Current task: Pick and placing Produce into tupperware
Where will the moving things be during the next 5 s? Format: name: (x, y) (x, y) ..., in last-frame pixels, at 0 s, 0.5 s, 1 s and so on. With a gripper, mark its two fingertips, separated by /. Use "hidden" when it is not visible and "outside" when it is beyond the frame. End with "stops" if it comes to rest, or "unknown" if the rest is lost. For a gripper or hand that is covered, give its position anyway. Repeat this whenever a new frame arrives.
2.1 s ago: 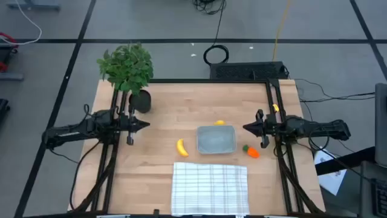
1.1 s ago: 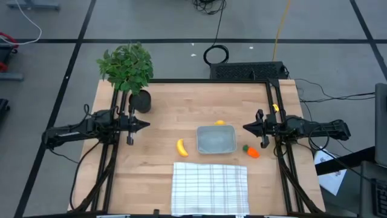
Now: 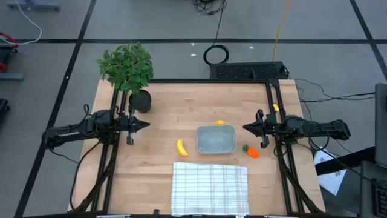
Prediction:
robot's left gripper: (150, 124)/(150, 124) (150, 124)/(150, 124) (150, 124)/(150, 124) (150, 124)/(150, 124) (149, 122)/(149, 122) (149, 120)/(149, 120) (154, 119)/(154, 119) (159, 124)/(159, 124) (167, 124)/(167, 124) (174, 124)/(174, 124) (181, 124)/(181, 124)

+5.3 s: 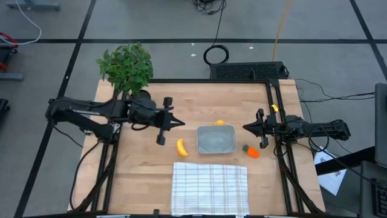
robot's left gripper: (185, 123)/(185, 123) (190, 128)/(190, 128) (193, 129)/(191, 133) (192, 131)/(186, 143) (185, 134)/(177, 144) (187, 140)/(178, 150) (189, 146)/(178, 155) stops

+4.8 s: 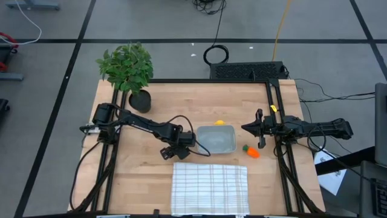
yellow toy banana: hidden hidden hidden hidden hidden (185, 139) (185, 130) (184, 128) (191, 126) (197, 124) (204, 123)
robot's left gripper: (188, 147)/(177, 154) (187, 148)/(177, 155) (185, 150)/(179, 154) (185, 148)/(180, 151) (187, 144)/(183, 148) (189, 138)/(186, 143) (188, 128)/(186, 135) (188, 126)/(187, 132) (195, 124)/(195, 131) (198, 124)/(198, 131) (208, 121)/(207, 128)

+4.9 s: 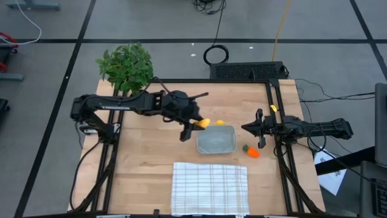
yellow toy banana: (201, 123) (214, 128) (219, 136) (218, 140) (215, 143) (215, 142) (214, 142) (214, 142) stops
robot's left gripper: (206, 121)/(205, 128) (219, 126)/(218, 132) (222, 136)/(220, 142) (222, 141)/(221, 147) (217, 143)/(216, 149) stops

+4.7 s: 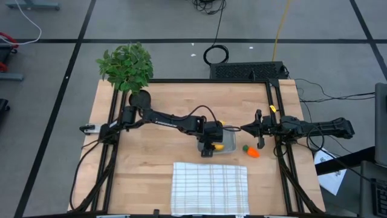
robot's left gripper: (216, 142)/(215, 150) (219, 139)/(218, 146) (217, 140)/(217, 141) (217, 140)/(216, 140) (217, 140)/(217, 140) (216, 140)/(216, 140) (216, 137)/(216, 137) (216, 135)/(216, 135) (216, 118)/(216, 118) (188, 84)/(188, 84) (176, 92)/(176, 92)

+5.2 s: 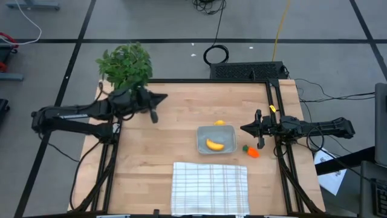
robot's left gripper: (167, 95)/(167, 95) (159, 105)/(159, 105) (159, 121)/(159, 121) (157, 125)/(157, 125) (157, 121)/(157, 122) stops

